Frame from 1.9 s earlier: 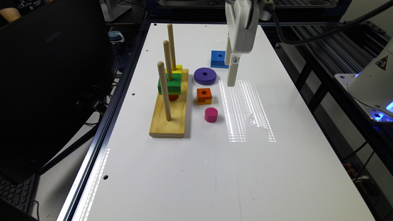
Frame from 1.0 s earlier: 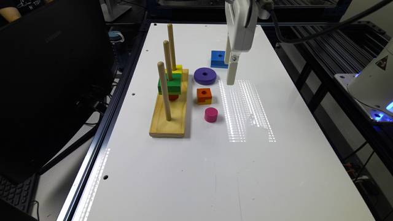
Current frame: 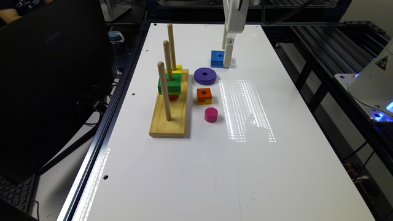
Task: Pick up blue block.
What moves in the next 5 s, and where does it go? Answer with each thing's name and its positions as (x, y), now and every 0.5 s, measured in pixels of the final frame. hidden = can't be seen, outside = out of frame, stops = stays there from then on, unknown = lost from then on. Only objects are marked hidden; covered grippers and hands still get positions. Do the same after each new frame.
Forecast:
gripper: (226, 56) (225, 49) (226, 44) (226, 35) (226, 35) (226, 34) (226, 40) (226, 40) (225, 40) (225, 42) (224, 47)

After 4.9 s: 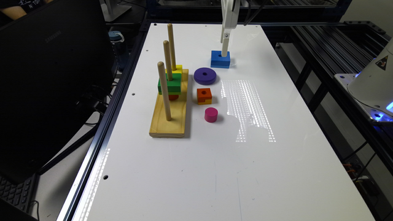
gripper: (224, 47) (223, 46) (222, 49) (221, 56) (219, 58) (218, 58) stops

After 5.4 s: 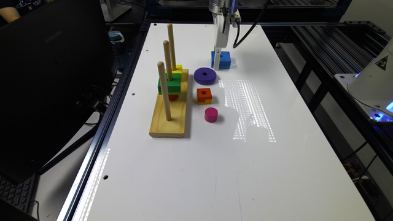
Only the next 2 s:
blue rectangular block: (221, 60) (220, 55) (222, 47) (224, 37) (228, 20)
gripper: (217, 60) (217, 56) (218, 48) (219, 39) (222, 24)

